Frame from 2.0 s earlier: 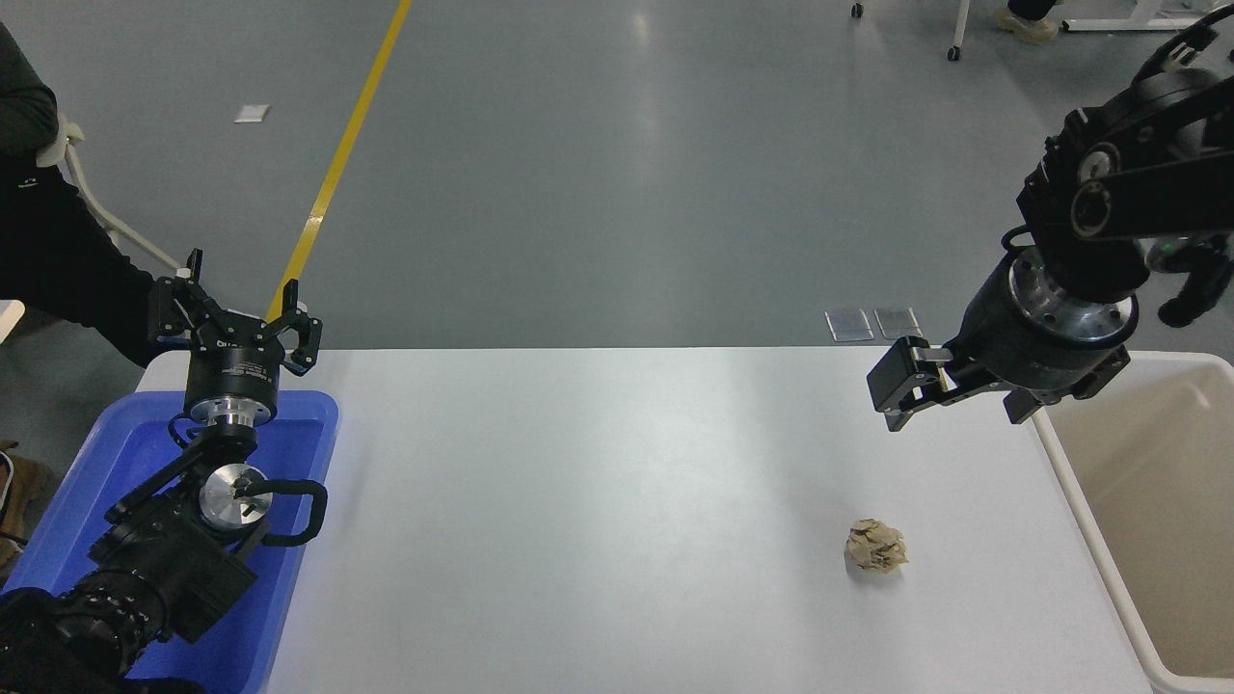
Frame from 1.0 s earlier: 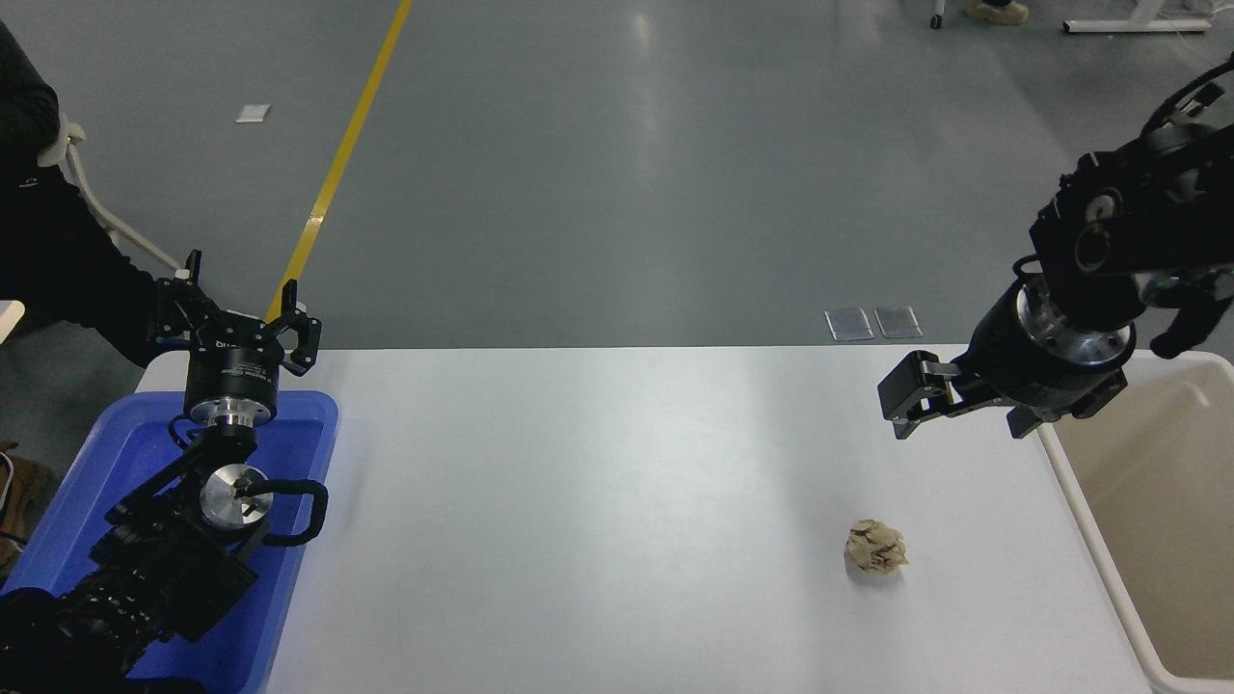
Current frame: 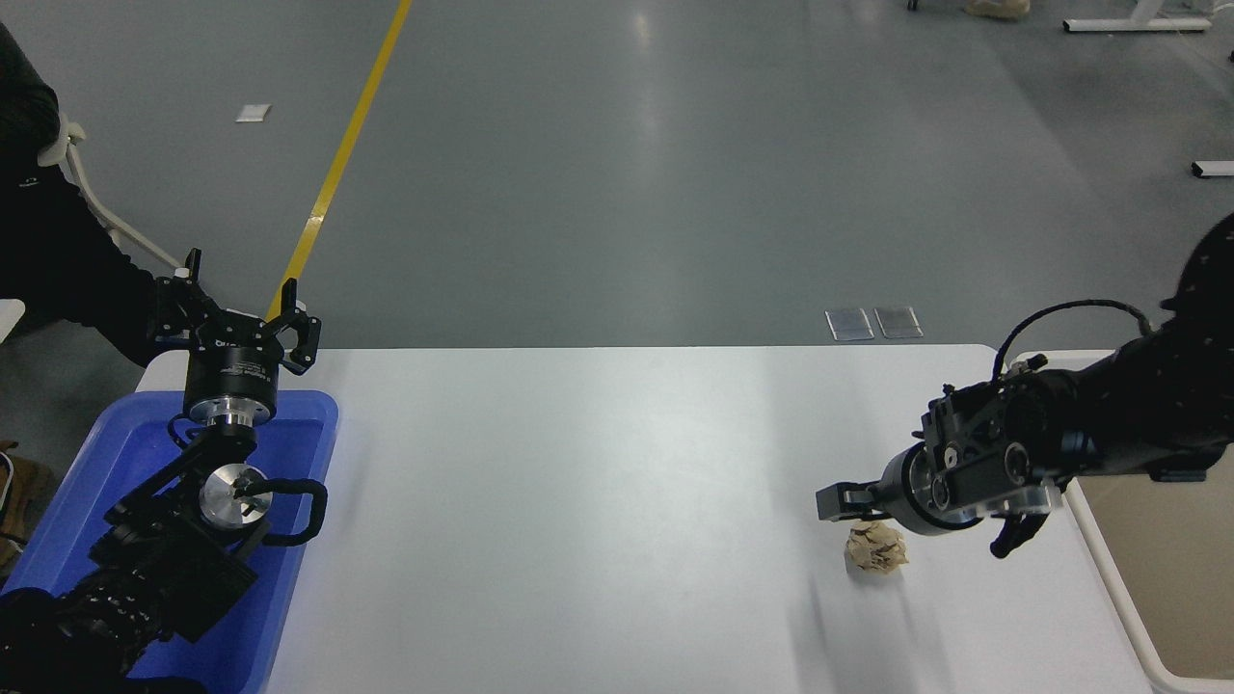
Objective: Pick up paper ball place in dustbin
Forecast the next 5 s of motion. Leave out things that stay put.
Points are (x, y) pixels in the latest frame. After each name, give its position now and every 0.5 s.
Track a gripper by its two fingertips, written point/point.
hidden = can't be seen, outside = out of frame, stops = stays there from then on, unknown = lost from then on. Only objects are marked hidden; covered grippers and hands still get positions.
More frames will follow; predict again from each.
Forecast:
crumpled brown paper ball: (875, 546) (875, 546) (872, 550) (873, 554) (876, 556) (887, 519) (931, 430) (1017, 331) (1133, 275) (1223, 267) (1192, 401)
robot's right gripper: (837, 512)/(918, 511) (820, 529)/(895, 527) (844, 528)/(863, 527) (861, 528)/(861, 528) (870, 531)/(870, 531) (882, 503)/(882, 503) (911, 392)/(911, 392) (1008, 292)/(1008, 292) (1163, 220)/(1163, 220) outside (1225, 418)/(1225, 418)

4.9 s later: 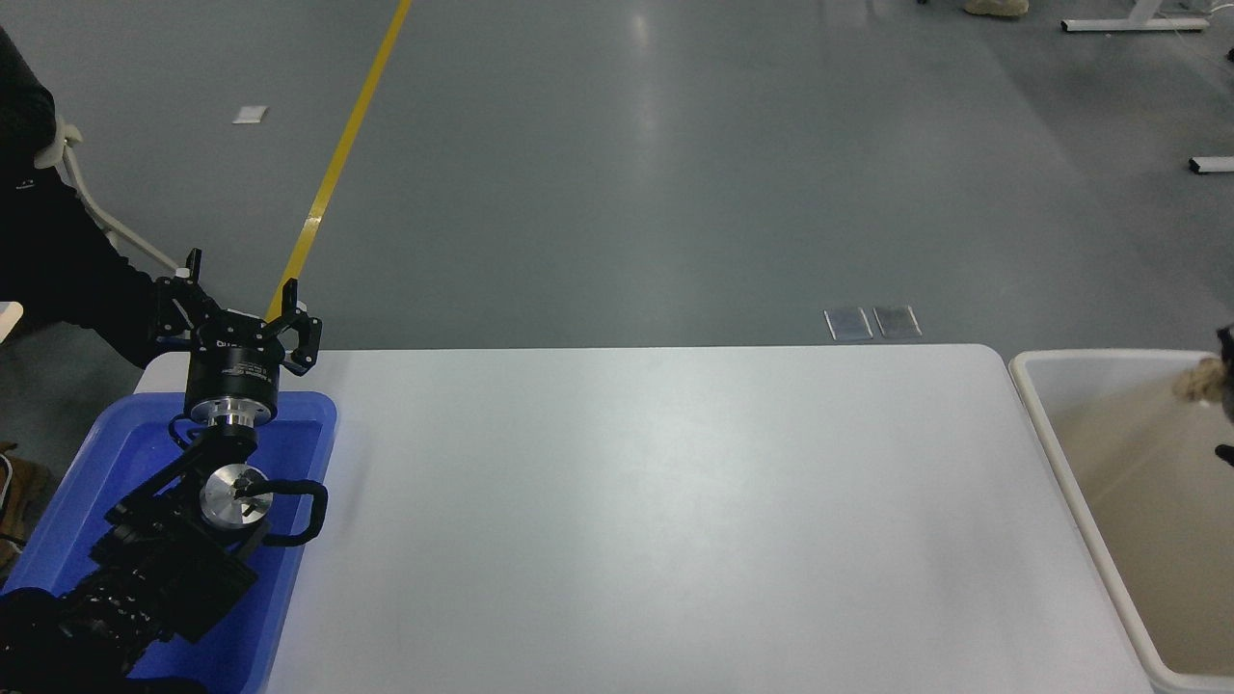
crumpled brown paper ball: (1203, 382) (1145, 477) hidden hidden hidden hidden hidden hidden hidden hidden hidden
robot's right gripper: outside (1176, 497)/(1176, 497) (1215, 473)/(1196, 547) (1215, 433)/(1192, 506) (1161, 299)/(1165, 376) (1024, 235)/(1092, 280) (885, 242)/(975, 232) (765, 243)/(844, 260) (748, 190)/(766, 264) (790, 210)/(761, 284) (868, 235)/(817, 297)

